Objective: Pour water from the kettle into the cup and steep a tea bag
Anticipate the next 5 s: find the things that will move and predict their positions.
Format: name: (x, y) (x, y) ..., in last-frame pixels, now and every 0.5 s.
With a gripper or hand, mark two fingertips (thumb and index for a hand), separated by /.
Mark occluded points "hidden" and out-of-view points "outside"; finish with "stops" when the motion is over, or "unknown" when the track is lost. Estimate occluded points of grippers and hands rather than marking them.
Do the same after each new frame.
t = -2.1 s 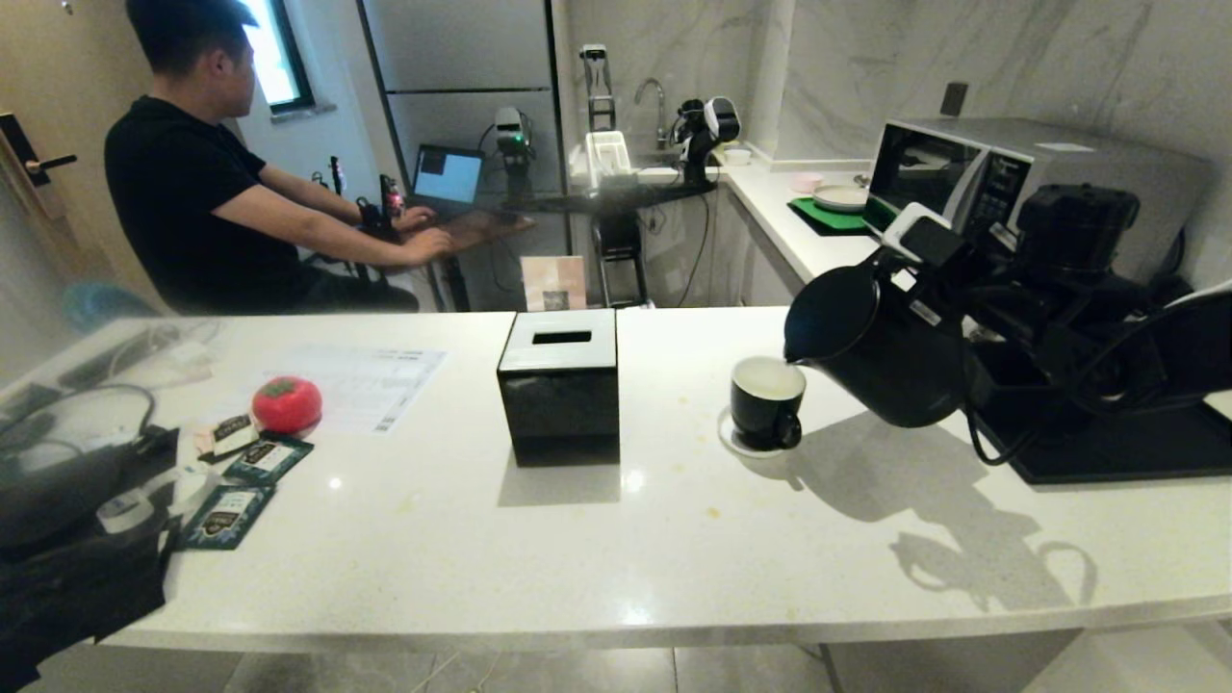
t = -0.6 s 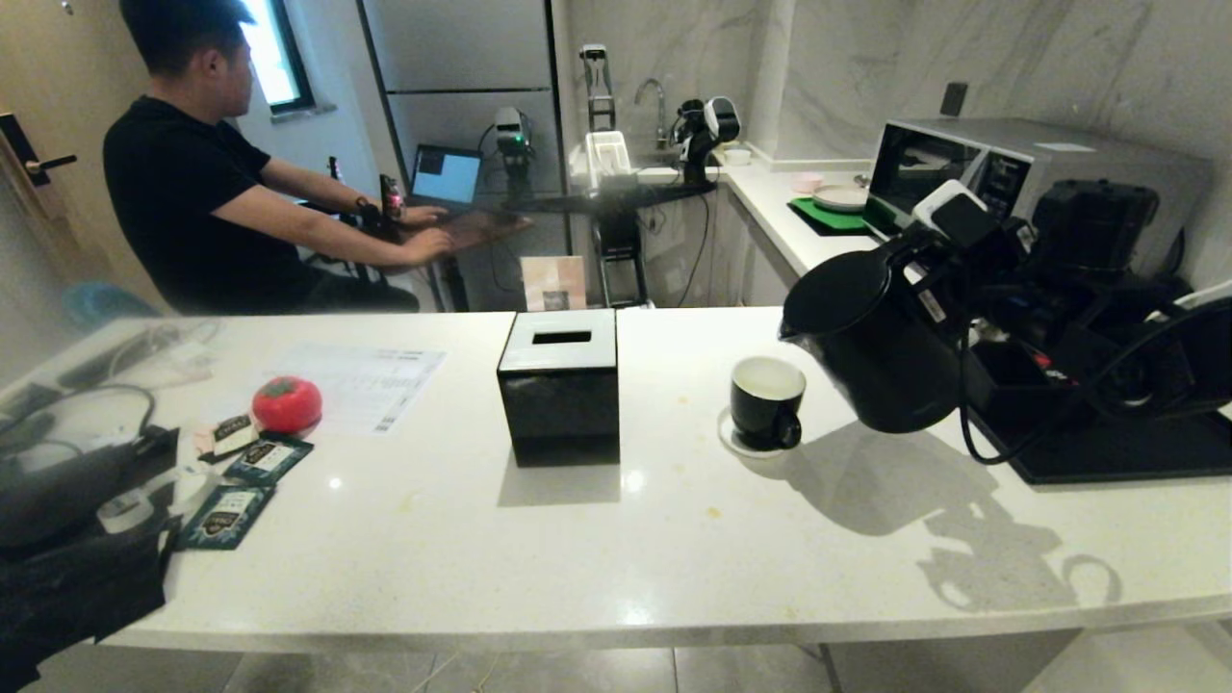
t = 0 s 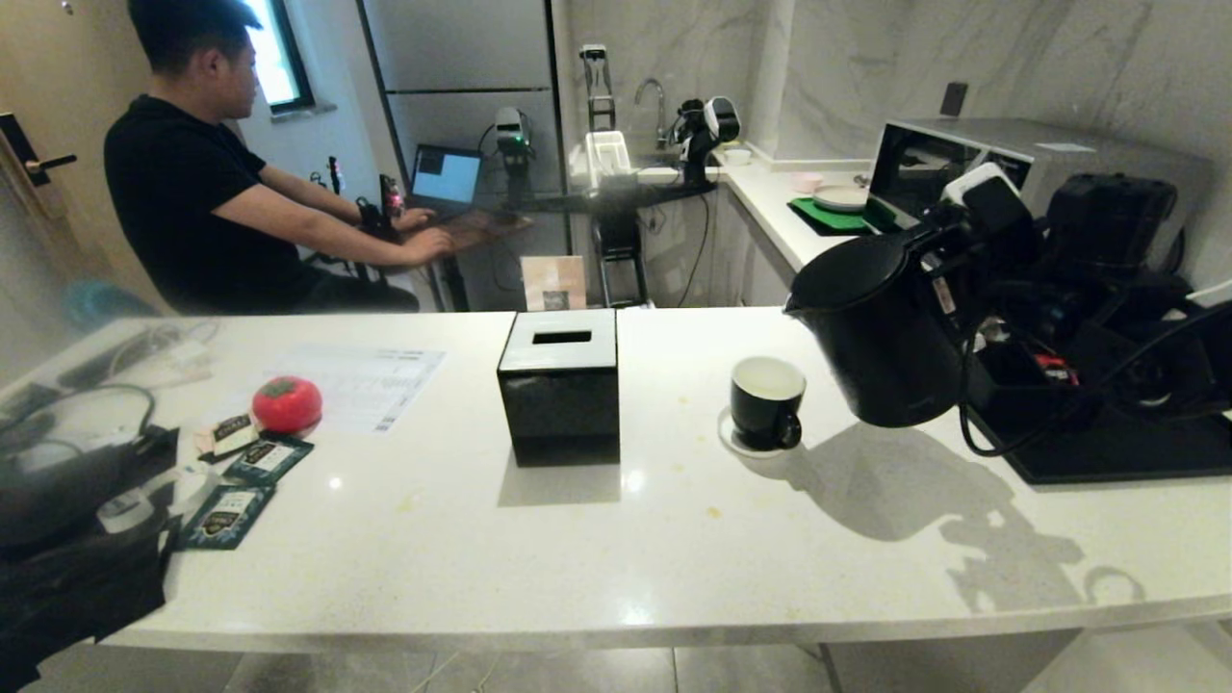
black electric kettle: (886, 327) (898, 318) (939, 327) (988, 337) (1052, 331) (1128, 331) (1195, 333) (1225, 346) (1228, 381) (1228, 381) (1225, 369)
human hand on the left: (414, 221)/(433, 214) (414, 221)/(433, 214) (414, 221)/(433, 214) (416, 221)/(436, 213) (422, 216)/(443, 211) (417, 211)/(438, 207) (366, 155)/(382, 150) outside outside outside outside
human hand on the right: (441, 237)/(456, 241) (441, 237)/(456, 241) (441, 237)/(456, 241) (441, 237)/(456, 241) (441, 237)/(456, 241) (441, 237)/(456, 241) (423, 172)/(435, 163) (423, 201)/(442, 197) (439, 206)/(460, 204) (434, 211)/(453, 209) (430, 210)/(449, 207)
robot's right gripper: (942, 244)/(964, 233) (963, 237)/(986, 229) (1006, 251)/(1031, 245) (1064, 269)/(1092, 266) (1148, 275)/(1179, 275) outside outside outside outside outside outside

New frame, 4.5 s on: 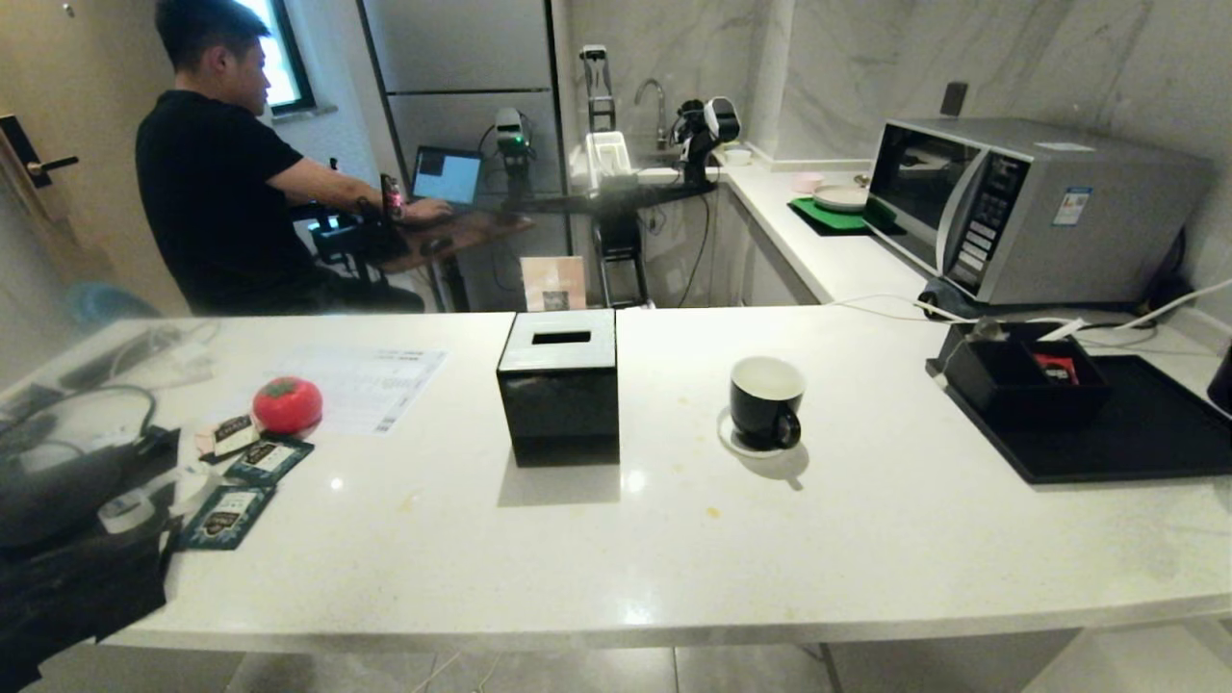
black electric kettle: (1228, 381) (1225, 368) (1221, 354) (1207, 352) (1197, 358) (1192, 362) stops

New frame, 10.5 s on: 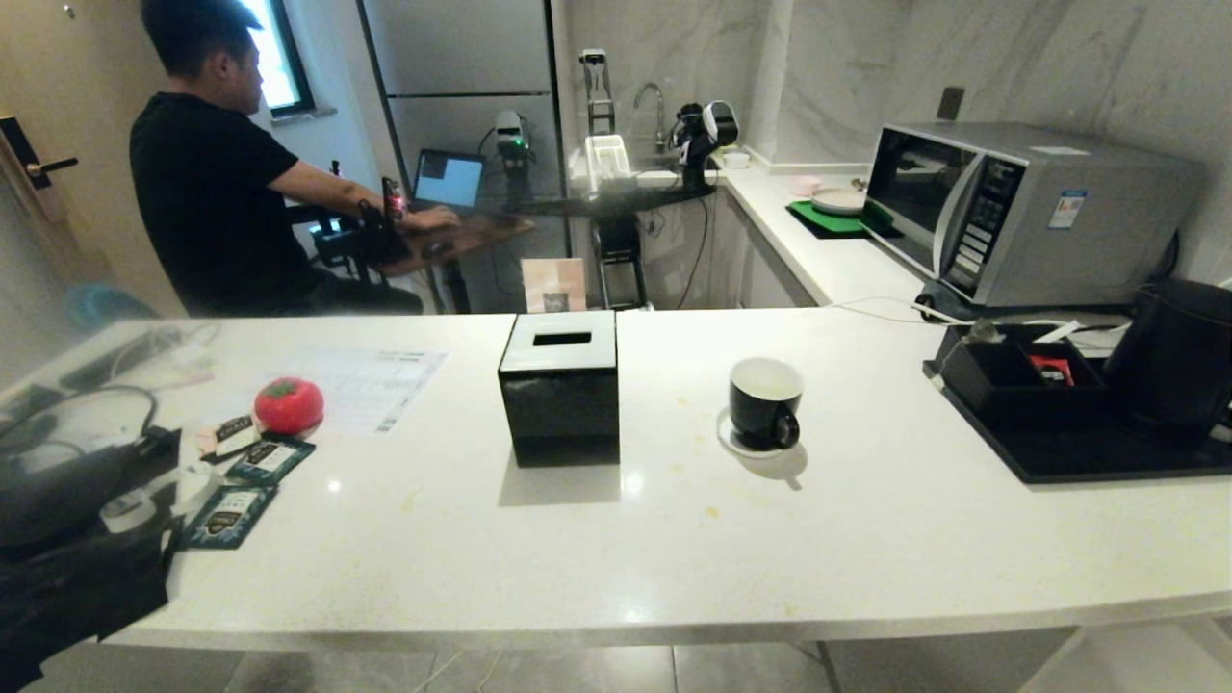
robot's right gripper: outside outside outside outside outside outside outside outside (1200, 422)/(1204, 422) (1140, 317)/(1142, 317) (1087, 300)/(1089, 300)

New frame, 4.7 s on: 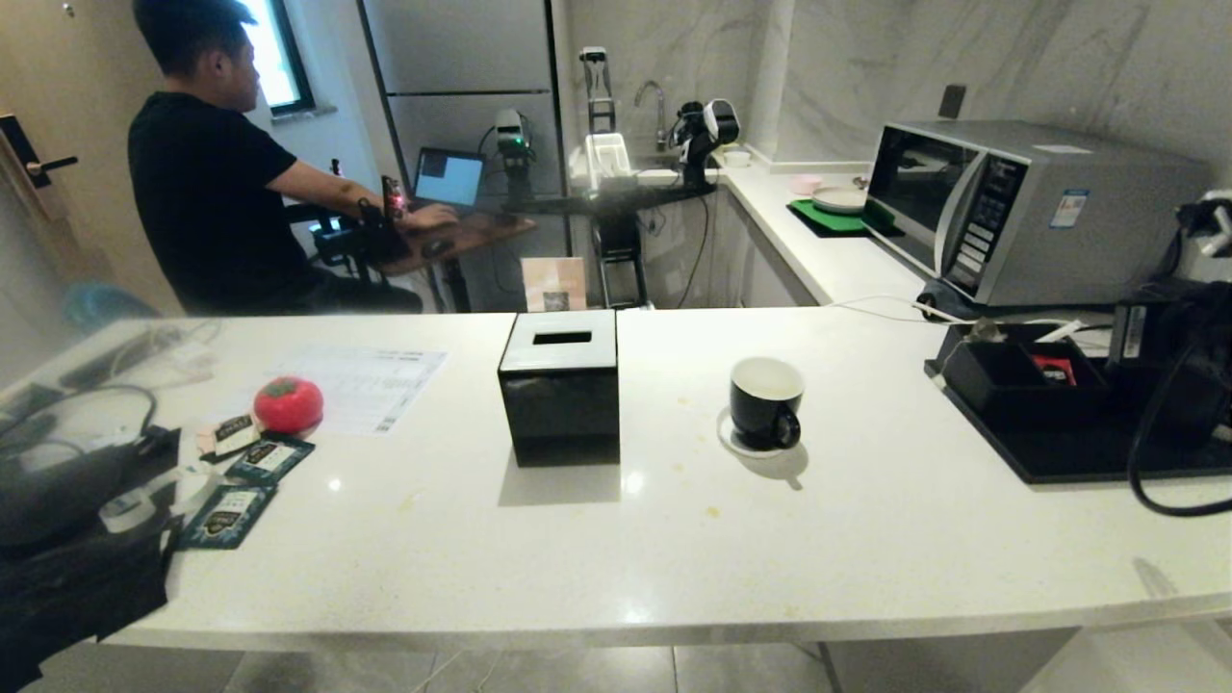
human hand on the left: outside outside outside (331, 189)/(343, 191) (372, 189)/(387, 179) outside outside outside outside outside outside
human hand on the right: (439, 216)/(458, 218) (438, 215)/(457, 215) (437, 214)/(456, 212) (356, 222)/(371, 227) (331, 276)/(345, 286) (346, 291)/(362, 302) stops
robot's right gripper: (1122, 312)/(1125, 312) (1067, 297)/(1069, 297) (1034, 284)/(1036, 284) (1016, 324)/(1017, 324) (994, 331)/(1031, 333) (989, 316)/(1059, 322) (978, 309)/(1057, 322) (968, 309)/(1049, 325) (964, 316)/(1046, 332) stops

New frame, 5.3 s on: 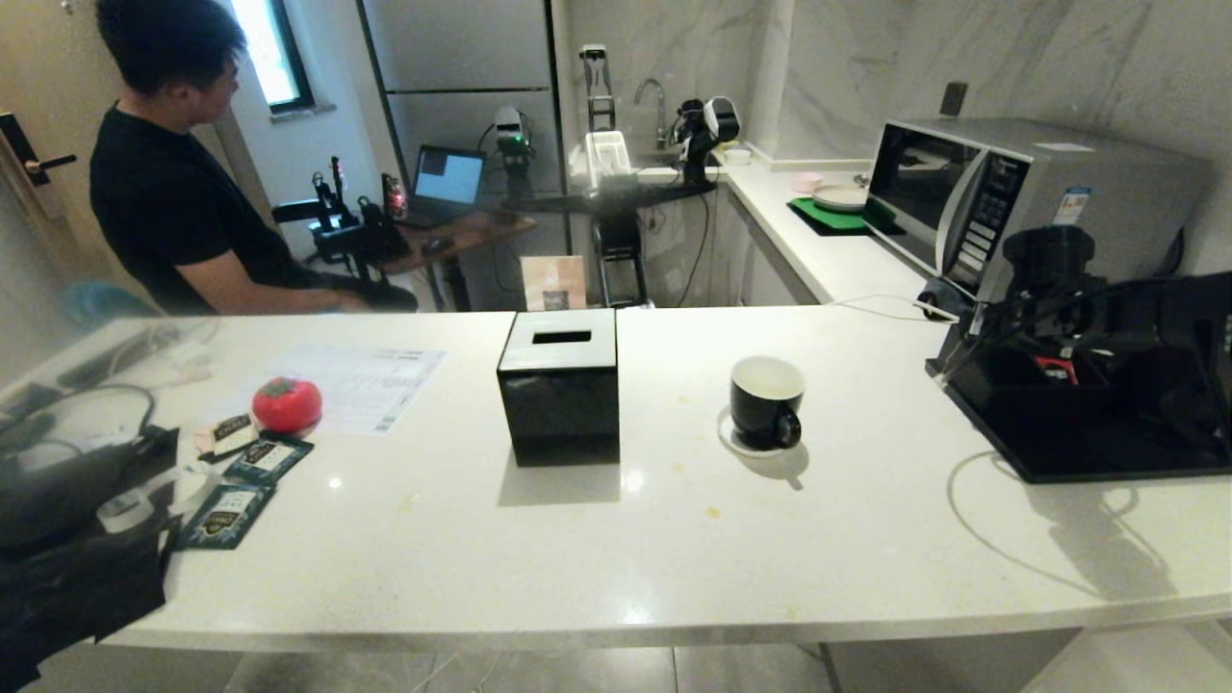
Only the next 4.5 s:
dark tea bag packet: (957, 346) (957, 345) (959, 342) (962, 339) (963, 335) (965, 332) (968, 329) (977, 329) (986, 329) (1002, 328)
human hand on the right: (352, 296)/(368, 306) (349, 293)/(364, 302) (341, 281)/(354, 291) (357, 230)/(369, 233) (408, 199)/(423, 198) (439, 214)/(458, 216) (439, 214)/(458, 216) (436, 211)/(456, 212) (398, 171)/(416, 166) (397, 186)/(413, 188)
robot's right gripper: (966, 324)/(1048, 340) (985, 324)/(1028, 333) (1005, 326)/(1008, 327) (1010, 319)/(1013, 320) (1018, 308)/(1020, 308) (1019, 299)/(1021, 299) (1026, 292)/(1029, 293) (1030, 287)/(1033, 288) (1033, 278)/(1036, 279) (1038, 277)/(1041, 278)

